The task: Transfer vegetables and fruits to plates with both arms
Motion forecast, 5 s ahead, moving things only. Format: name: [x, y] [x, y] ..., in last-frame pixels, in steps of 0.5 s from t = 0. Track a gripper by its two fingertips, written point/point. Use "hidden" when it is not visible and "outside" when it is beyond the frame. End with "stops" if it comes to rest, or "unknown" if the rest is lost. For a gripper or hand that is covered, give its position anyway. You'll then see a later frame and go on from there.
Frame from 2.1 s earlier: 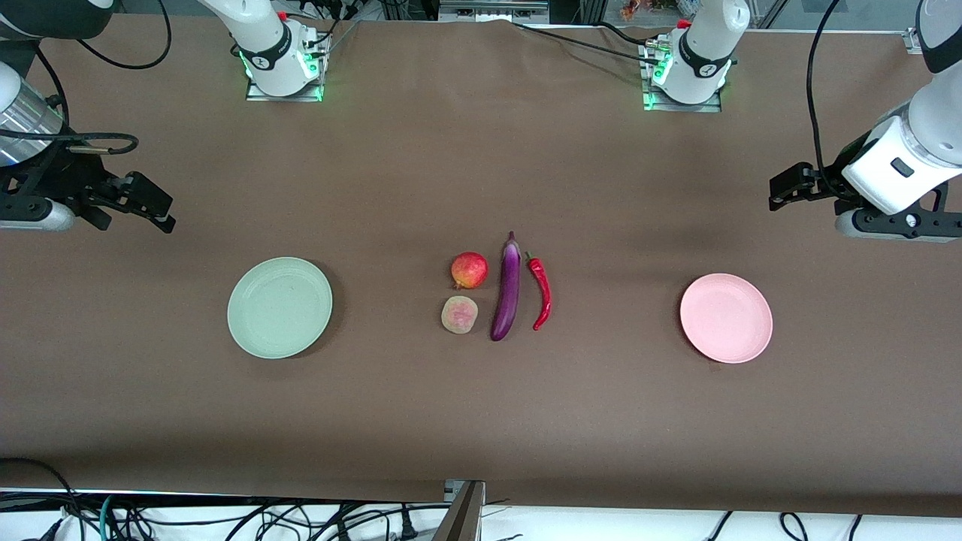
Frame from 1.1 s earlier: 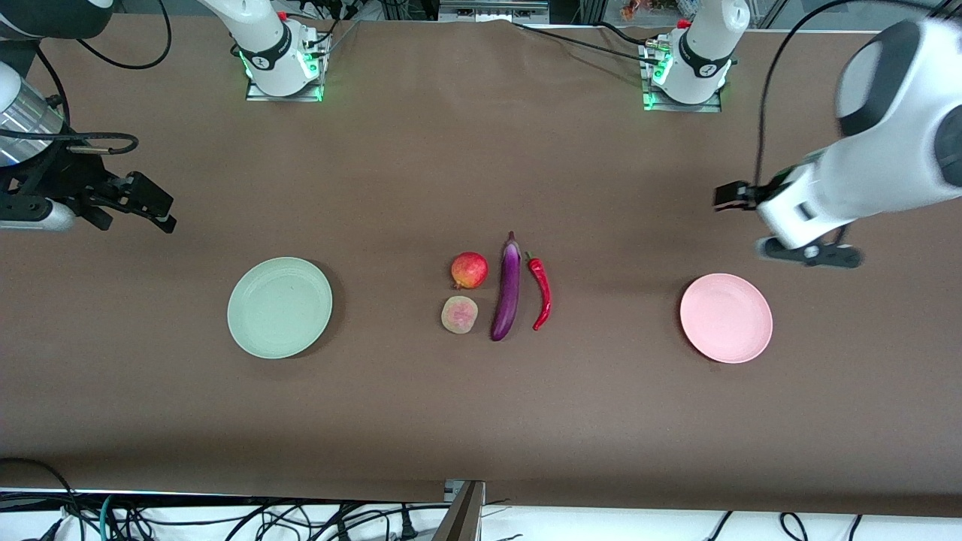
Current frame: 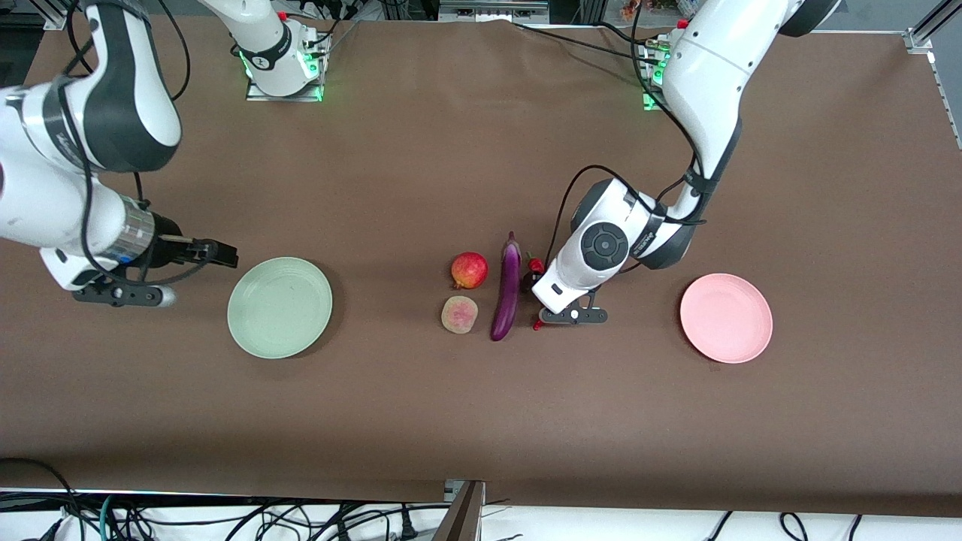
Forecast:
red apple: [469, 270] [469, 270] [469, 270] [469, 270] [469, 270] [464, 274] [440, 279] [329, 289] [262, 295] hidden hidden
purple eggplant: [507, 289] [507, 289] [507, 289] [507, 289] [507, 289] [507, 289] [507, 289] [507, 289] [507, 289] [530, 290] [580, 294]
red chili pepper: [541, 292] [541, 292] [600, 297] [661, 303] [721, 309] stops
robot's left gripper: [534, 288]/[572, 289] [536, 290]/[557, 290] [569, 285]/[575, 285] [705, 293]/[712, 294] [732, 309]/[740, 311] [719, 302]/[757, 311] [658, 265]/[701, 276] [541, 257]/[581, 264] [489, 271]/[526, 277] [504, 280]/[523, 284] [574, 278]/[590, 280]
robot's right gripper: [186, 259]/[234, 263] [266, 288]/[312, 291] [393, 298]/[433, 310] [442, 280]/[478, 295] [446, 272]/[482, 287] [451, 265]/[484, 279] [428, 274]/[458, 285] [304, 289]/[340, 293] [244, 296]/[279, 296] [243, 305]/[283, 307] [331, 315]/[371, 324]

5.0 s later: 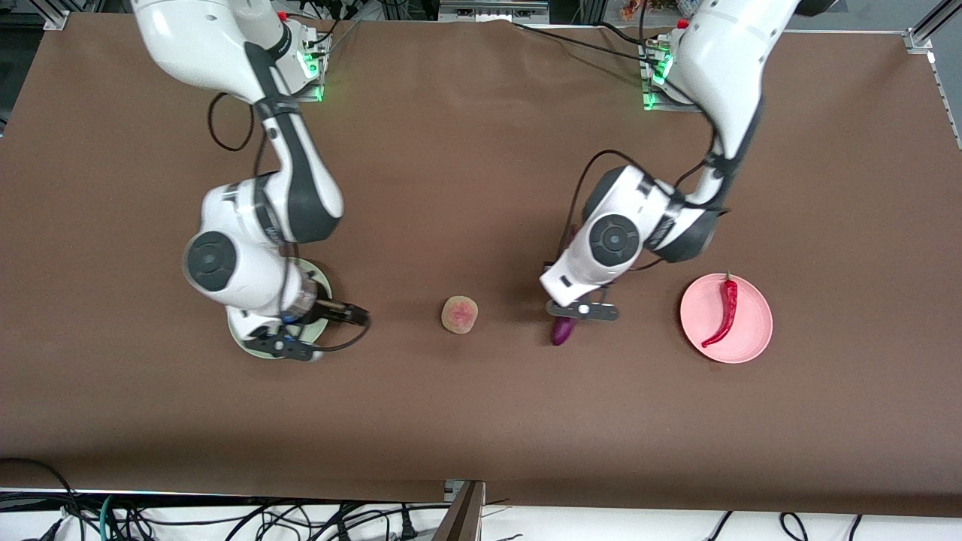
pale pink peach: [460, 314] [460, 314] [461, 316] [460, 315] [429, 313] [343, 309] [323, 305] [302, 301] [290, 299] stops
purple eggplant: [568, 293] [695, 299] [719, 295] stops
red chili pepper: [726, 313] [726, 313] hidden [746, 323] stops
robot's left gripper: [562, 279]/[577, 281] [691, 281]/[708, 283] [717, 284]/[736, 288] [713, 288]/[758, 297] [734, 248]/[789, 257] [773, 220]/[838, 228] [806, 205]/[870, 208] [794, 188]/[857, 192] stops
robot's right gripper: [319, 313]/[360, 321] [421, 317]/[455, 333] [451, 310]/[484, 324] [444, 311]/[475, 323] [426, 311]/[454, 321] [300, 312]/[333, 315] [275, 302]/[306, 305] [250, 299]/[294, 303] [171, 240]/[223, 244] [138, 198]/[193, 199] [136, 195]/[193, 196]

